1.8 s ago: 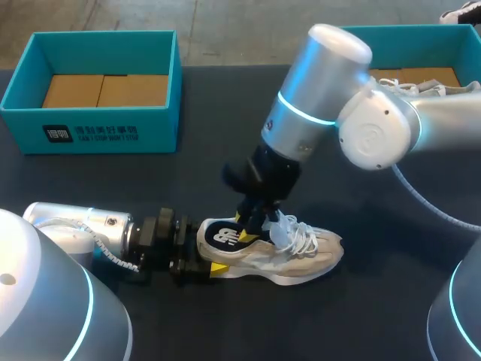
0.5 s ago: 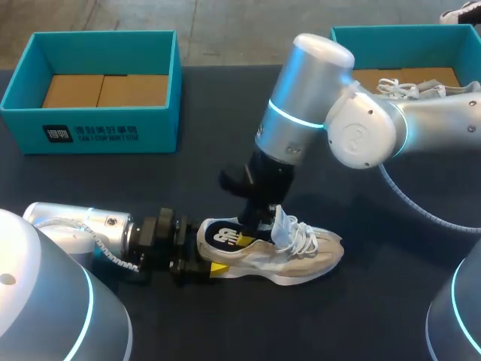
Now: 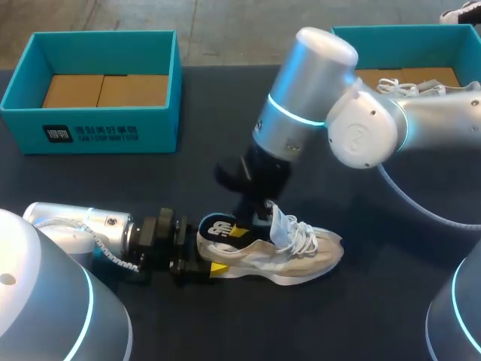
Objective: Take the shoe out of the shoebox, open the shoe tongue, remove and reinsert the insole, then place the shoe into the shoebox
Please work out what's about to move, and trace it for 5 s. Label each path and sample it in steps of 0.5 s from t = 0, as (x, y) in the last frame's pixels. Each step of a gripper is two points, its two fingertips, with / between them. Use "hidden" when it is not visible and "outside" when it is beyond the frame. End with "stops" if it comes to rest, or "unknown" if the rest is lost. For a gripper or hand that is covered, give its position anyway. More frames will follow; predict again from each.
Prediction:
black insole with white logo: (263, 241) (250, 232) (243, 226) (227, 204) (225, 191) (219, 175) (222, 160) (226, 135) (256, 125) (270, 116) (299, 116)
robot's right gripper: (235, 235)/(234, 234) (223, 224)/(222, 222) (216, 217)/(216, 216) (198, 183)/(197, 182) (207, 181)/(207, 180) (194, 156)/(194, 155) (201, 138)/(201, 137) (204, 109)/(203, 108) (245, 100)/(244, 99) (260, 96)/(259, 95) (293, 81)/(293, 80)

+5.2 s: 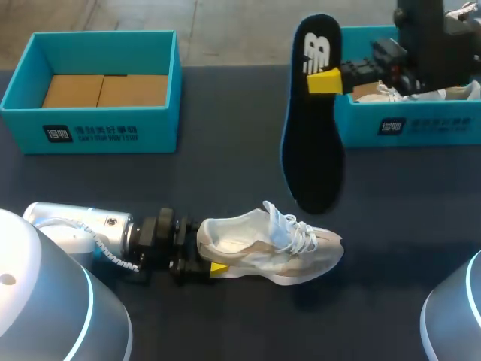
black insole with white logo: (313, 117) (323, 131) (327, 135) (331, 135) stops
robot's left gripper: (230, 236)/(228, 266) (230, 236)/(228, 266) (230, 236)/(228, 266) (230, 236)/(228, 266) (230, 233)/(228, 266) (225, 229)/(221, 262) (220, 224)/(210, 258) (220, 223)/(209, 257) (212, 221)/(201, 256) stops
robot's right gripper: (309, 85)/(309, 84) (319, 93)/(319, 93) (321, 102)/(321, 101) stops

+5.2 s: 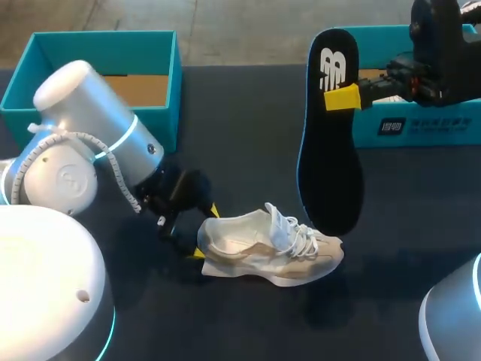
beige and white sneaker: (268, 249) (268, 249) (268, 249) (268, 249) (268, 249) (268, 249) (268, 248) (268, 245) (259, 245) (246, 247) (232, 247)
robot's left gripper: (214, 222)/(202, 256) (213, 218)/(203, 252) (215, 216)/(207, 252) (219, 210)/(212, 247) (234, 199)/(229, 236) (249, 203)/(248, 237) (255, 212)/(255, 233) (257, 223)/(256, 225) (258, 219)/(257, 221) (248, 218)/(246, 220) (236, 217)/(234, 219)

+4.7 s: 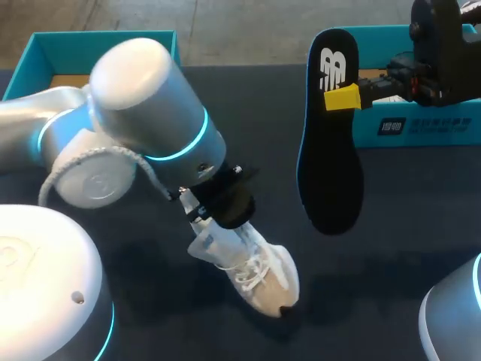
beige and white sneaker: (240, 248) (227, 247) (221, 265) (225, 272) (230, 274) (232, 274) (221, 270) (225, 272) (232, 276) (232, 278) (237, 279)
robot's left gripper: (244, 219)/(242, 221) (234, 217)/(231, 219) (234, 234)/(231, 235) (238, 247)/(236, 248) (244, 252)/(242, 253) (245, 248)/(243, 249) (236, 245)/(233, 246) (239, 248)/(236, 248) (243, 253)/(240, 253) (243, 255)/(241, 255) (251, 258)/(248, 258)

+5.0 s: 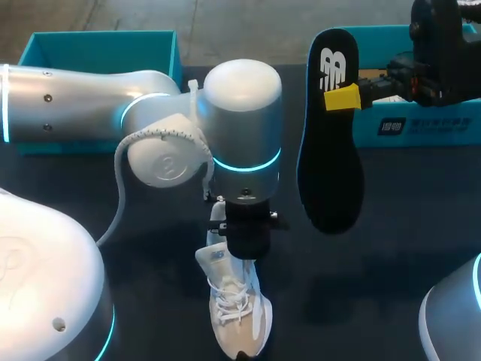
black insole with white logo: (331, 135) (331, 135) (331, 135) (331, 135) (331, 135) (331, 135) (331, 135) (331, 135) (331, 135) (328, 130) (325, 123)
robot's left gripper: (251, 258)/(248, 258) (254, 260)/(252, 261) (257, 262)/(255, 262) (263, 262)/(254, 262) (282, 231)/(242, 240) (274, 178)/(239, 201) (245, 150)/(220, 180) (221, 133)/(211, 166) (219, 134)/(211, 168) (206, 118)/(205, 150) (206, 114)/(206, 146)
robot's right gripper: (325, 102)/(324, 102) (325, 102)/(324, 102) (325, 102)/(324, 102) (325, 102)/(324, 102) (325, 102)/(324, 102) (325, 102)/(324, 102) (325, 102)/(324, 102) (325, 102)/(324, 102) (325, 102)/(324, 102) (325, 102)/(324, 102) (323, 86)/(322, 86)

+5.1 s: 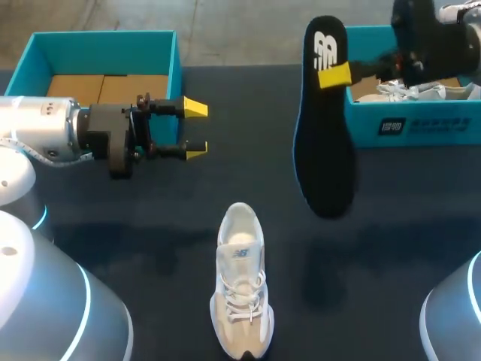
black insole with white logo: (325, 121) (307, 106) (307, 102) (298, 104) (288, 104) (270, 109) (259, 115) (253, 118) stops
robot's left gripper: (206, 113)/(206, 146) (206, 114)/(206, 146) (206, 114)/(206, 146) (206, 113)/(206, 146) (206, 113)/(206, 146) (206, 113)/(206, 146) (206, 113)/(206, 146) (206, 113)/(206, 146) (214, 111)/(213, 143) (230, 109)/(228, 130) (240, 110)/(238, 123)
robot's right gripper: (318, 80)/(318, 80) (300, 68)/(300, 68) (297, 64)/(297, 65) (286, 65)/(286, 65) (282, 68)/(282, 69) (260, 74)/(260, 75) (256, 75)/(256, 77) (246, 82)/(246, 83) stops

